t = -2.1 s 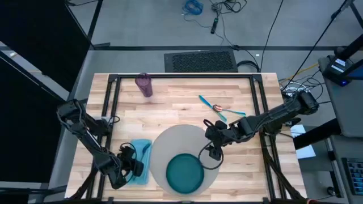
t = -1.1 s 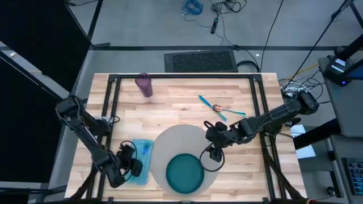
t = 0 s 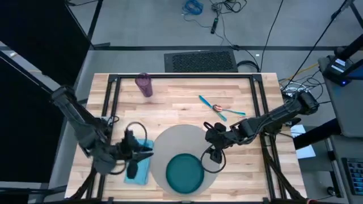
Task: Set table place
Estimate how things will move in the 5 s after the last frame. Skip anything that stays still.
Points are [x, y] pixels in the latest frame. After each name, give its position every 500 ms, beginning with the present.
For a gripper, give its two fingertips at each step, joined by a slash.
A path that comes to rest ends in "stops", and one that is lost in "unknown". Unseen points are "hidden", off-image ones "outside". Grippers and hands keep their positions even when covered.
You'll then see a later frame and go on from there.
left gripper: [154, 154]/[153, 148] [147, 139]/[146, 132] [136, 158]/[139, 151] [138, 164]/[144, 158] [137, 161]/[143, 155] [137, 162]/[143, 157] stops
right gripper: [205, 151]/[206, 139] [206, 154]/[207, 143] [205, 154]/[207, 142] [206, 156]/[208, 144] [205, 157]/[208, 145] stops

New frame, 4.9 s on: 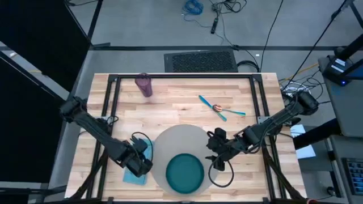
right gripper: [205, 158]/[206, 146] [208, 164]/[209, 151] [207, 164]/[207, 152] [207, 165]/[207, 152] [207, 165]/[207, 152] [206, 165]/[206, 152] [206, 165]/[206, 152] [206, 165]/[206, 152] [206, 165]/[206, 152] [207, 166]/[207, 153] [208, 168]/[207, 155]

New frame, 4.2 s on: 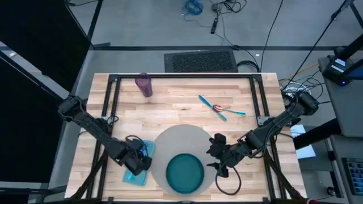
left gripper: [137, 162]/[140, 159] [137, 162]/[140, 159] [137, 162]/[140, 160] [136, 162]/[141, 159] [138, 161]/[144, 156] [144, 159]/[150, 153] [157, 138]/[159, 133] [168, 108]/[167, 103] [166, 92]/[164, 88] [168, 109]/[167, 105] [150, 138]/[150, 134]
right gripper: [206, 165]/[206, 152] [207, 167]/[207, 154] [208, 169]/[207, 156] [208, 169]/[208, 156] [209, 169]/[208, 156] [209, 169]/[207, 157] [203, 144]/[203, 130] [196, 100]/[200, 84] [213, 91]/[218, 75] [210, 103]/[215, 87] [206, 107]/[208, 90]

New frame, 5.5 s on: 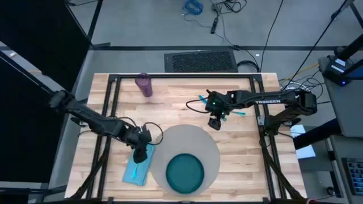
iridescent knife: [213, 108] [213, 108] [213, 108] [213, 108] [213, 108] [213, 108] [213, 108] [213, 108] [213, 109] [214, 112] [217, 124]
left gripper: [146, 149]/[147, 146] [147, 150]/[149, 147] [146, 148]/[148, 146] [147, 144]/[148, 141] [159, 135]/[159, 131] [174, 117]/[173, 113] [175, 114]/[174, 110] [175, 114]/[174, 110] [175, 115]/[173, 111] [174, 115]/[173, 111] [171, 114]/[170, 110]
right gripper: [205, 107]/[206, 90] [205, 107]/[206, 90] [205, 107]/[206, 90] [205, 106]/[207, 89] [208, 101]/[211, 84] [212, 99]/[217, 83] [211, 102]/[216, 89] [209, 106]/[214, 96] [209, 110]/[214, 104] [213, 113]/[215, 110] [215, 124]/[217, 122]

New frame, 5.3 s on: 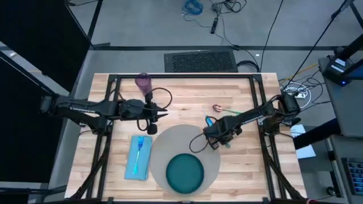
iridescent knife: [218, 132] [219, 149] [220, 152] [222, 154] [222, 154] [223, 154] [223, 157] [224, 160] [223, 161] [221, 162] [220, 164]
right gripper: [216, 133]/[218, 130] [217, 149]/[220, 148] [219, 151]/[221, 151] [221, 153]/[223, 153] [221, 153]/[224, 153] [221, 154]/[224, 154] [222, 157]/[225, 156] [222, 160]/[225, 159] [221, 161]/[224, 160] [219, 162]/[223, 161] [218, 163]/[222, 162]

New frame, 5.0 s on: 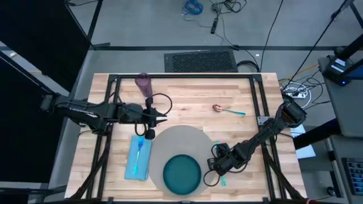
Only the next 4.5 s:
iridescent spoon: [228, 111] [228, 111] [228, 111] [228, 111] [228, 111] [228, 111] [228, 111] [229, 124] [231, 140] [233, 157]
right gripper: [218, 163]/[222, 162] [215, 155]/[223, 150] [216, 118]/[221, 109] [218, 103]/[222, 92] [219, 105]/[224, 95] [223, 112]/[226, 104] [225, 112]/[226, 108] [227, 124]/[228, 122] [229, 140]/[231, 138] [231, 156]/[234, 155]

